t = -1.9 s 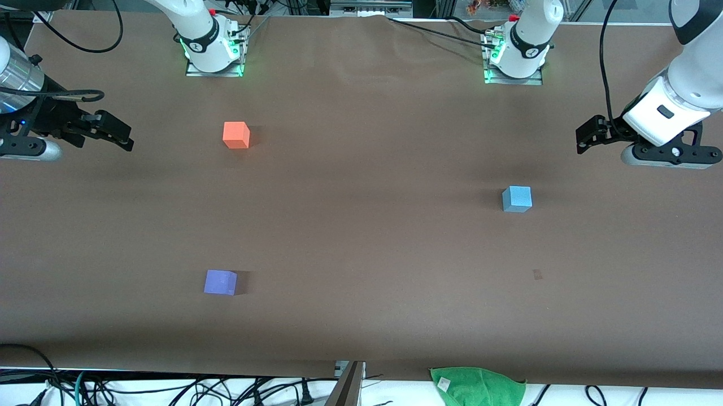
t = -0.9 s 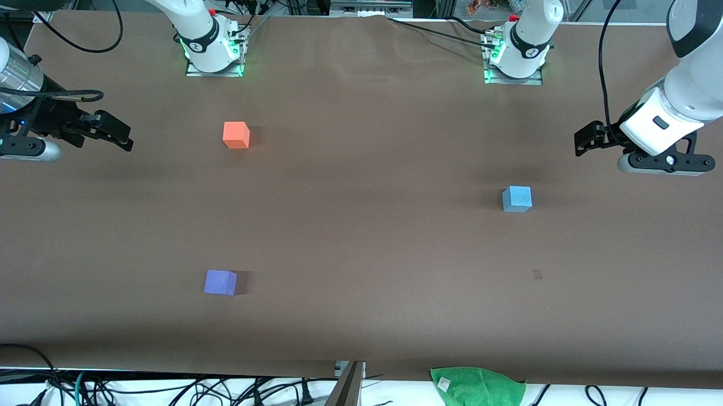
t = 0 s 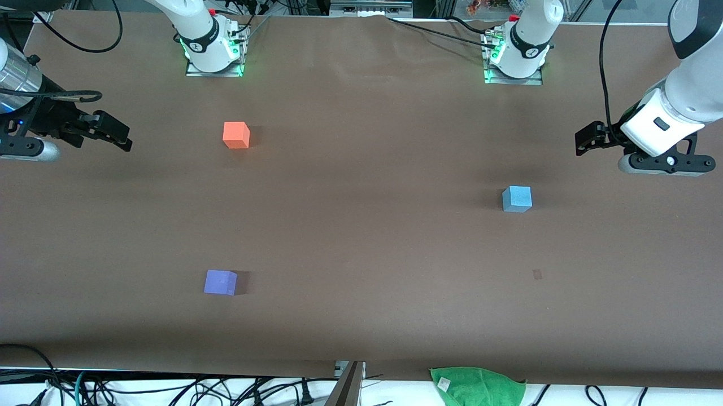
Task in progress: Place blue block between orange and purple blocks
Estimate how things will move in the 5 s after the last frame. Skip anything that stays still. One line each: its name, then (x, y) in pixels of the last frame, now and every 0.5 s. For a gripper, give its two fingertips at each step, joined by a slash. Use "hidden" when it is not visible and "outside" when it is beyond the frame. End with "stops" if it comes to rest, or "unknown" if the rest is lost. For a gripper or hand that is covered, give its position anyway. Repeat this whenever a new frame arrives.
robot's left gripper: (579, 151)/(623, 153) (573, 149)/(616, 151) (555, 182)/(591, 186) (519, 186)/(551, 191) (507, 193)/(536, 198) (505, 194)/(526, 198) (512, 193)/(530, 196) (471, 180)/(492, 184) (387, 162)/(406, 165) (373, 175)/(392, 177) (371, 173)/(402, 174)
robot's right gripper: (84, 143)/(128, 147) (84, 143)/(128, 147) (84, 143)/(128, 147) (80, 143)/(124, 147) (80, 143)/(124, 147) (80, 143)/(124, 147) (80, 143)/(124, 147) (79, 144)/(124, 148) (81, 151)/(125, 155) (91, 171)/(134, 175) (98, 174)/(141, 179)

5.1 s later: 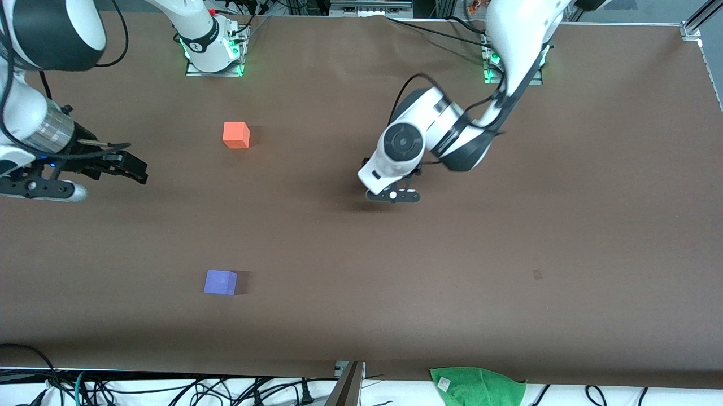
light blue block: hidden (383, 178) hidden hidden hidden hidden (383, 178) (376, 190) (289, 219) (232, 203) (231, 198)
robot's left gripper: (374, 170)/(406, 171) (449, 141)/(489, 143) (559, 166)/(603, 173) (602, 149)/(650, 153) (621, 135)/(669, 138) (631, 136)/(679, 137) (631, 135)/(680, 137) (631, 135)/(679, 137) (632, 135)/(680, 137) (632, 135)/(679, 136) (627, 130)/(674, 132)
robot's right gripper: (101, 176)/(144, 180) (172, 186)/(212, 185) (275, 206)/(310, 209) (355, 196)/(386, 201) (367, 186)/(396, 192) (370, 183)/(398, 190) (371, 178)/(397, 184) (363, 193)/(381, 196) (281, 224)/(300, 223) (214, 204)/(233, 202) (222, 203)/(240, 201)

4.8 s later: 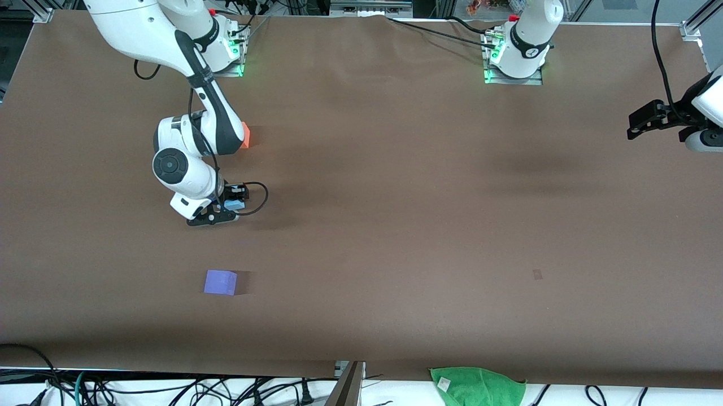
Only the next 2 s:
robot's left gripper: (631, 134)/(679, 136) (617, 118)/(663, 120) (617, 114)/(663, 117) (606, 114)/(653, 119) (602, 115)/(649, 120)
robot's right gripper: (222, 202)/(240, 200) (220, 205)/(240, 205) (205, 208)/(236, 208) (159, 168)/(196, 168) (120, 147)/(162, 141)

